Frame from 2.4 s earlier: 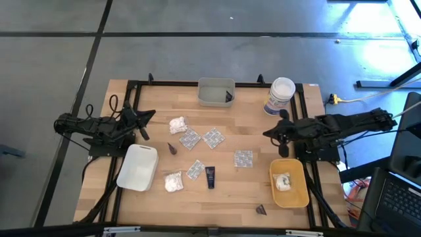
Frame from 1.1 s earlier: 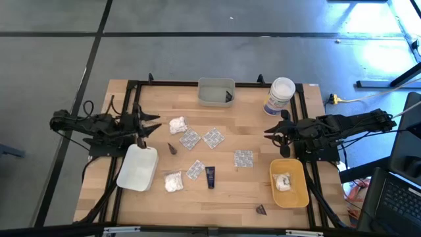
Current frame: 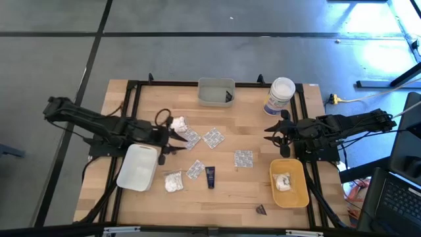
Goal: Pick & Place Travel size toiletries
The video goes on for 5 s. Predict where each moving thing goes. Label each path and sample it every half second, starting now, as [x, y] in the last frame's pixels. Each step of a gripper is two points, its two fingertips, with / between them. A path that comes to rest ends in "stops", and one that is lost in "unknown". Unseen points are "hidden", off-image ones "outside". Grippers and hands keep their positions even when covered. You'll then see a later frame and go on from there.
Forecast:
robot's left gripper: [188, 143]/[187, 149] [196, 149]/[195, 155] [200, 161]/[199, 167] [200, 165]/[199, 170] [199, 166]/[199, 171] [199, 167]/[199, 172] [202, 161]/[202, 166] [199, 152]/[201, 157] [199, 142]/[200, 147] [203, 140]/[205, 145] [201, 139]/[203, 144]

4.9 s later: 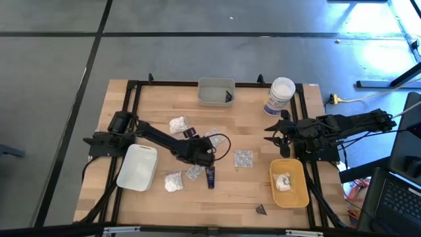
silver blister pack: [190, 138] [190, 138] [192, 138] [194, 138] [196, 139] [197, 145] [197, 152] [192, 159] [176, 156] [160, 159] [149, 164]
robot's left gripper: [201, 139]/[204, 143] [198, 140]/[201, 144] [195, 137]/[197, 141] [195, 137]/[196, 139] [198, 141]/[198, 141] [202, 147]/[202, 147] [200, 156]/[200, 156] [196, 164]/[196, 164] [177, 160]/[177, 160] [163, 162]/[163, 162] [156, 167]/[156, 167]

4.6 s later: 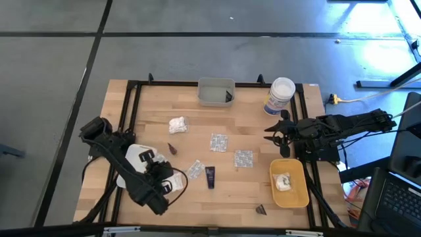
silver blister pack: [157, 161] [147, 165] [135, 159] [135, 157] [135, 155] [136, 154] [139, 157] [142, 160] stops
robot's left gripper: [161, 164]/[161, 164] [153, 168]/[153, 168] [141, 161]/[141, 161] [144, 160]/[144, 160] [144, 158]/[147, 161] [157, 150]/[160, 154] [188, 139]/[190, 143] [199, 139]/[200, 142] [200, 138]/[200, 141] [200, 137]/[200, 140] [185, 145]/[185, 148]

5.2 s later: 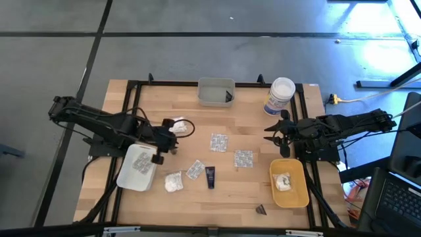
small dark tube: [172, 149] hidden hidden hidden hidden hidden hidden hidden hidden [205, 146] [215, 126]
robot's left gripper: [177, 144]/[176, 147] [171, 147]/[169, 150] [172, 144]/[169, 149] [173, 145]/[170, 150] [172, 145]/[170, 149] [172, 146]/[170, 149] [171, 148]/[170, 149] [171, 148]/[171, 149] [172, 148]/[172, 149] [190, 149]/[190, 149] [210, 128]/[210, 128]

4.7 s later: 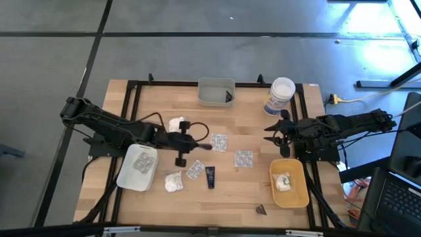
small dark tube: [205, 146] [222, 113] [215, 75] [210, 59] [212, 63] hidden hidden hidden hidden hidden hidden
robot's left gripper: [200, 144]/[200, 145] [212, 114]/[212, 115] [206, 80]/[207, 81] [202, 62]/[202, 62] [208, 63]/[209, 64] [209, 70]/[209, 71] [204, 82]/[204, 83] [203, 87]/[203, 87] stops

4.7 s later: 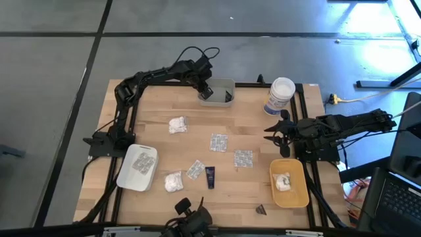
robot's left gripper: [203, 87]/[205, 89] [203, 86]/[205, 88] [199, 85]/[201, 89] [192, 98]/[194, 101] [193, 112]/[194, 115] [198, 130]/[198, 134] [200, 143]/[199, 147] [193, 146]/[192, 150] [191, 158]/[190, 162] [192, 164]/[190, 168] [190, 171]/[188, 175]

